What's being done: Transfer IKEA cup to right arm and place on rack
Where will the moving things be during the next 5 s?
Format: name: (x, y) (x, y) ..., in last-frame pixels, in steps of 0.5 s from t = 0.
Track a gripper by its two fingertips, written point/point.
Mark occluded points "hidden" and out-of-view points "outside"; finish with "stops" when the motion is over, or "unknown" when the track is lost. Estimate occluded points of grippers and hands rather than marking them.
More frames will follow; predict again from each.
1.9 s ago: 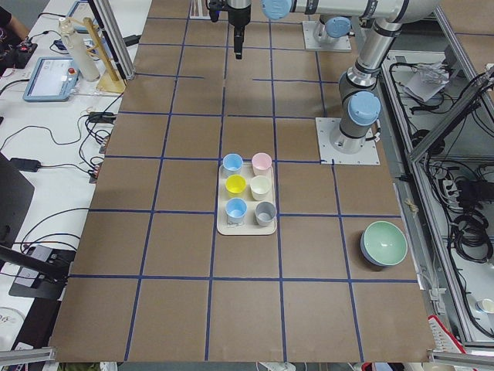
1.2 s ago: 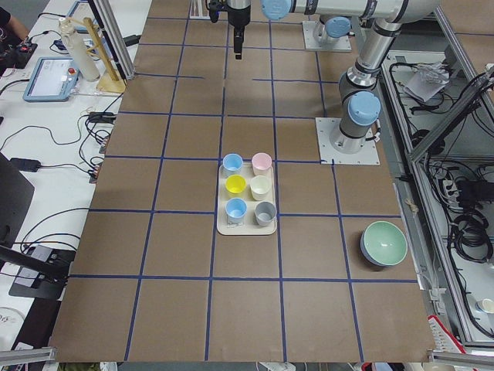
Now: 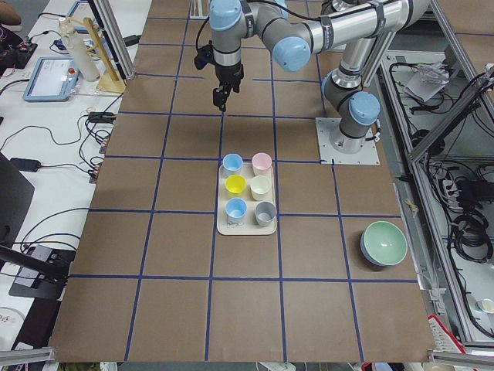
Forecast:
yellow cup: (235, 186) (235, 186) (235, 186) (235, 186) (235, 186) (235, 186) (236, 186) (235, 171) (233, 155) (232, 146) hidden
robot's left gripper: (223, 111)/(236, 94) (218, 151)/(233, 134) (223, 181)/(237, 163) (222, 195)/(235, 177) (224, 200)/(237, 182) (227, 202)/(238, 185) (231, 196)/(234, 192) (231, 193)/(231, 192) (226, 181)/(226, 180) (228, 126)/(228, 126) (230, 60)/(230, 59)

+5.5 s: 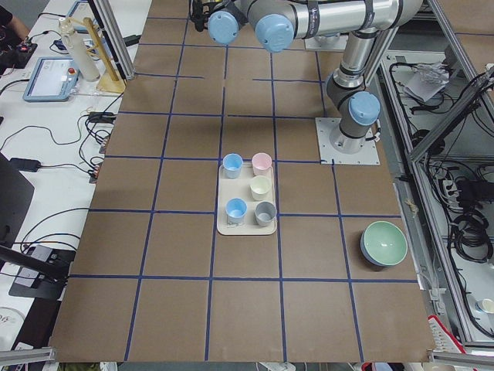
robot's left gripper: (226, 5)/(226, 4) outside outside outside outside outside outside outside outside outside (243, 5)/outside

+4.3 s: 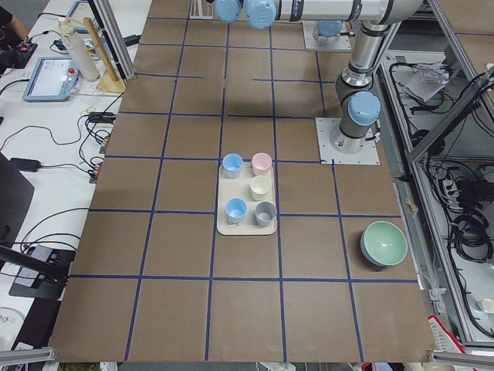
robot's left gripper: outside outside (241, 29)/(238, 6) (233, 52)/(230, 32) (229, 60)/(227, 43) (225, 63)/(224, 48) (230, 61)/(228, 45) stops

